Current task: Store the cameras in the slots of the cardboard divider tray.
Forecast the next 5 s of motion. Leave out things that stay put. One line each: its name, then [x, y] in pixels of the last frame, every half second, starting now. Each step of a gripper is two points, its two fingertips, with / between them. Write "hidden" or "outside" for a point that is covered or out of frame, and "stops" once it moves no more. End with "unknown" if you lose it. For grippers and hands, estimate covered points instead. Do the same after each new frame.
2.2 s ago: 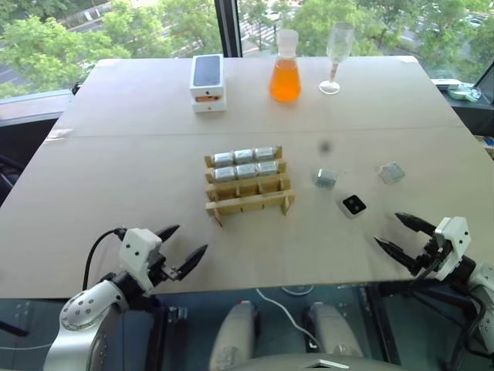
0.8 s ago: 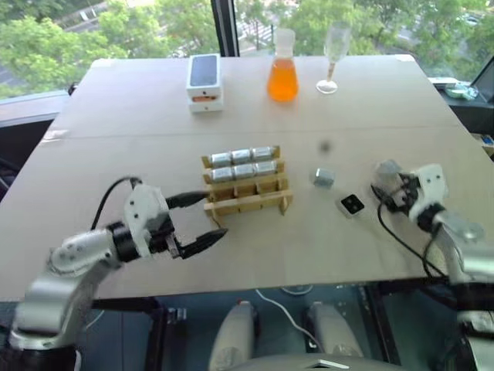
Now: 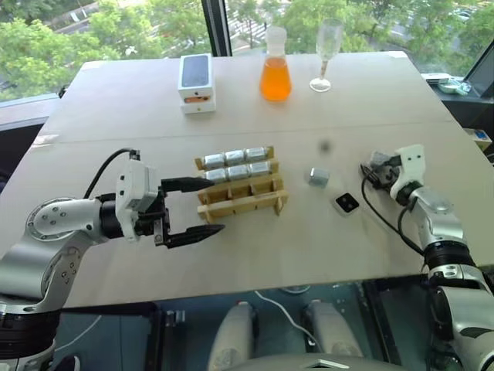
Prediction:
small silver cube camera: [380, 162] [375, 162] [357, 166] [291, 174] [279, 174] [275, 174] [275, 175] [256, 180] [232, 186] [227, 183] [219, 183]
left gripper: [215, 182]/[225, 226] [214, 180]/[224, 223] [224, 171]/[233, 211] [258, 143]/[265, 177] [272, 152]/[277, 185] [277, 153]/[279, 183] [277, 161]/[279, 180] [256, 169]/[261, 186] [229, 175]/[238, 192] [225, 172]/[233, 188] [218, 171]/[225, 187]
right gripper: [360, 165]/[384, 159] [355, 160]/[380, 157] [342, 167]/[358, 158] [279, 181]/[273, 157] [270, 184]/[261, 160] [268, 185]/[257, 161] [268, 185]/[256, 150] [307, 221]/[301, 180] [357, 264]/[357, 221] [355, 249]/[360, 207] [356, 250]/[364, 209]

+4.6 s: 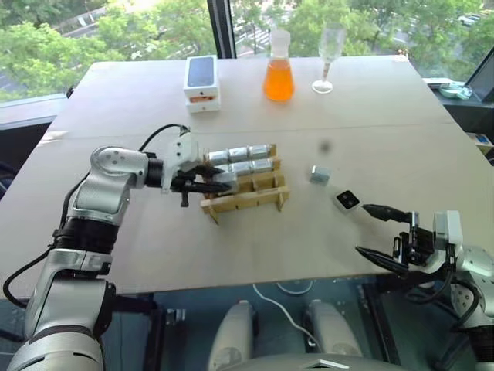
small silver cube camera: [225, 182] [217, 183] [215, 186] [216, 188] [216, 185] [217, 185] [215, 185] [213, 185] stops
silver cube camera with black face: [347, 202] [347, 202] [347, 202] [347, 202] [347, 202] [347, 202] [333, 187] [310, 162] [293, 173] [285, 178] [278, 181]
left gripper: [225, 171]/[232, 187] [216, 171]/[223, 187] [212, 175]/[220, 191] [218, 177]/[221, 196] [221, 175]/[222, 208] [219, 181]/[224, 218] [231, 175]/[238, 212] [253, 160]/[260, 194] [264, 164]/[269, 192] [271, 170]/[274, 191] [276, 175]/[279, 191]
right gripper: [355, 247]/[361, 206] [357, 250]/[365, 210] [357, 250]/[365, 211] [357, 249]/[366, 211] [351, 239]/[364, 206] [335, 217]/[357, 197] [319, 195]/[336, 176] [304, 175]/[306, 146] [288, 185]/[286, 159] [282, 191]/[277, 165] [276, 196]/[270, 162]

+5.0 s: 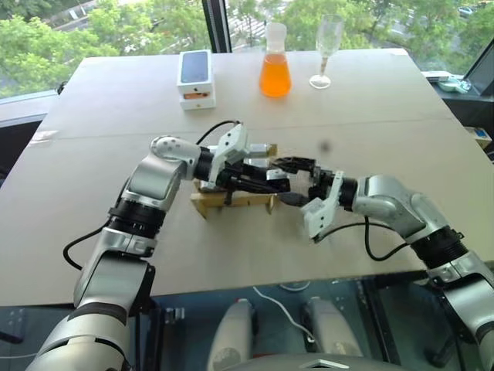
silver cube camera with black face: [278, 181] [262, 179] [247, 178] [235, 177] stops
small silver cube camera: hidden hidden hidden [320, 175] [320, 175] [320, 175] [311, 175] [300, 174] [274, 179] [260, 178] [256, 177]
left gripper: [276, 175]/[279, 191] [261, 174]/[265, 188] [245, 172]/[252, 186] [233, 172]/[242, 184] [231, 168]/[236, 191] [229, 164]/[230, 197] [218, 177]/[225, 212] [208, 190]/[220, 225] [194, 202]/[211, 236] [190, 203]/[210, 236] [190, 202]/[210, 234]
right gripper: [276, 196]/[270, 162] [299, 212]/[301, 179] [321, 227]/[331, 196] [340, 238]/[357, 209] [334, 223]/[354, 195] [328, 207]/[350, 182] [313, 193]/[327, 170] [298, 187]/[305, 167] [271, 187]/[272, 169] [258, 184]/[259, 168] [255, 192]/[253, 164]

